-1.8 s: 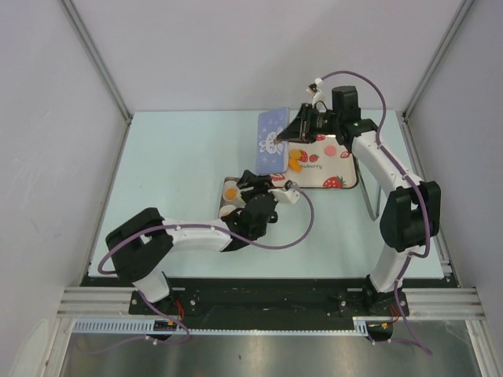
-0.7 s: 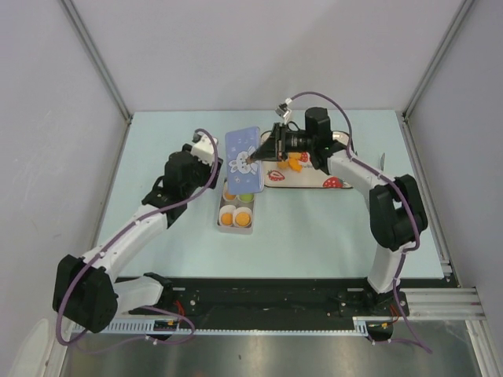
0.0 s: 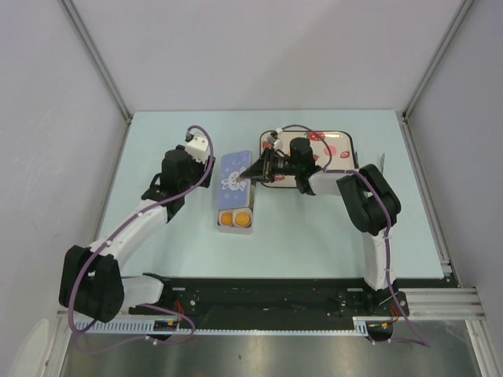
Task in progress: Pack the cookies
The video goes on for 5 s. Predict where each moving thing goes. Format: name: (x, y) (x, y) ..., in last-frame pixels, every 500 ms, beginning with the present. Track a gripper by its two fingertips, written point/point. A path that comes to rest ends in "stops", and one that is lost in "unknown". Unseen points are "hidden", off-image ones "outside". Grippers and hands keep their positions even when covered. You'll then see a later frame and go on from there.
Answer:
blue tin lid with rabbit picture: (235, 180) (233, 187) (230, 198) (232, 199) (234, 198) (234, 198) (235, 199) stops
robot's left gripper: (191, 163)/(210, 169) (193, 169)/(211, 176) (194, 172)/(211, 179) (197, 178)/(214, 184) (208, 185)/(223, 192) (209, 191)/(223, 196) (220, 196)/(231, 200) (221, 196)/(232, 200) (222, 193)/(232, 197) (222, 193)/(232, 197) (220, 190)/(232, 192)
robot's right gripper: (242, 175)/(242, 176) (240, 181)/(240, 182) (237, 193)/(237, 193) (238, 192)/(239, 193) (241, 191)/(241, 192) (242, 192)/(243, 193) (242, 192)/(243, 194) (245, 190)/(247, 193) (251, 188)/(255, 190) (251, 187)/(256, 188) (255, 187)/(261, 188)

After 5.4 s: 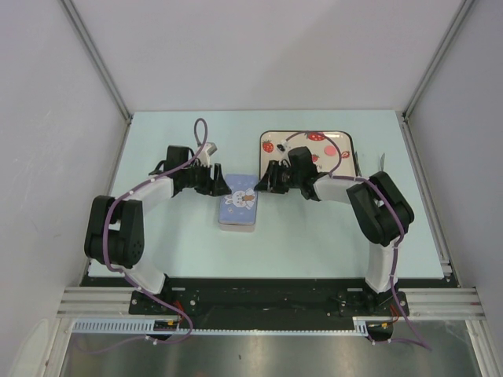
blue tin lid with rabbit picture: (239, 200) (239, 200) (238, 201) (237, 203) (237, 203) (239, 203) (243, 203) (245, 205) stops
robot's left gripper: (220, 188)/(231, 191) (219, 190)/(231, 193) (218, 197)/(229, 200) (217, 202)/(228, 206) (217, 211)/(228, 214) (222, 215)/(229, 215) (227, 218)/(234, 219) (230, 223)/(238, 224) stops
robot's right gripper: (255, 189)/(260, 189) (251, 194)/(257, 195) (250, 201)/(256, 200) (248, 203)/(255, 203) (248, 203)/(254, 203) (250, 203)/(256, 202) (252, 201)/(258, 201) (256, 204)/(264, 203) (264, 197)/(273, 193) (258, 217)/(264, 207) (258, 234)/(261, 217)

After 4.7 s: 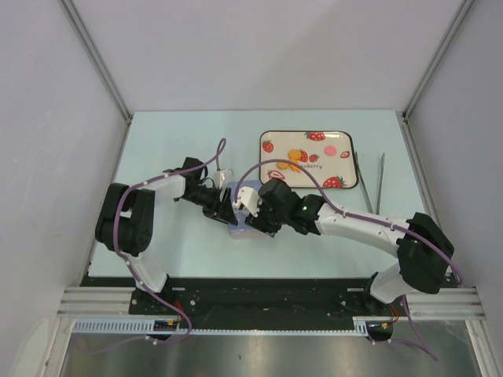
robot's left gripper: (230, 223)/(238, 224) (230, 223)/(238, 224) (230, 223)/(238, 224) (230, 223)/(237, 224) (228, 223)/(236, 224) (228, 223)/(235, 224) (226, 222)/(234, 222) (222, 215)/(230, 216) (222, 212)/(230, 213) (222, 211)/(230, 212) (223, 204)/(231, 205)
robot's right gripper: (259, 228)/(263, 215) (258, 237)/(260, 219) (255, 236)/(256, 219) (255, 235)/(255, 223) (255, 235)/(255, 225) (255, 236)/(255, 228) (256, 238)/(255, 228) (257, 239)/(256, 226) (256, 236)/(256, 230) (257, 242)/(256, 229) (261, 245)/(262, 227)

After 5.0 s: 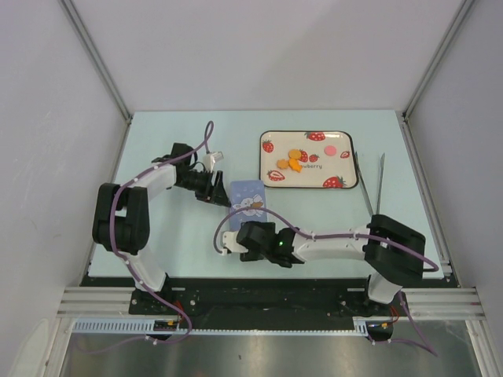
robot's left gripper: (223, 204)/(231, 205) (224, 192)/(232, 194) (224, 185)/(233, 186) (225, 184)/(234, 184) (226, 185)/(235, 185) (227, 189)/(236, 189) (231, 190)/(236, 190) (231, 190)/(236, 189) (231, 190)/(236, 189) (230, 190)/(235, 188) (226, 189)/(235, 188)
robot's right gripper: (261, 245)/(262, 227) (264, 208)/(273, 191) (271, 193)/(283, 184) (259, 190)/(271, 183) (257, 194)/(269, 190) (254, 193)/(263, 191) (256, 192)/(263, 191) (256, 192)/(262, 191) (255, 193)/(262, 192) (255, 194)/(261, 193) (256, 198)/(264, 195)

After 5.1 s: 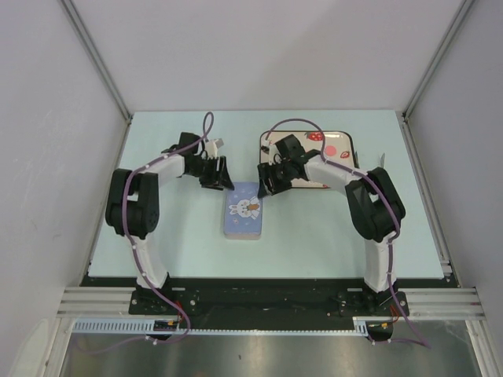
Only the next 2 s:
robot's left gripper: (224, 188)/(234, 188) (206, 158)/(223, 160) (173, 129)/(199, 133) (152, 118)/(182, 120) (147, 116)/(179, 118)
robot's right gripper: (260, 196)/(271, 193) (280, 160)/(300, 153) (324, 117)/(353, 111) (345, 111)/(378, 107) (347, 112)/(380, 108)

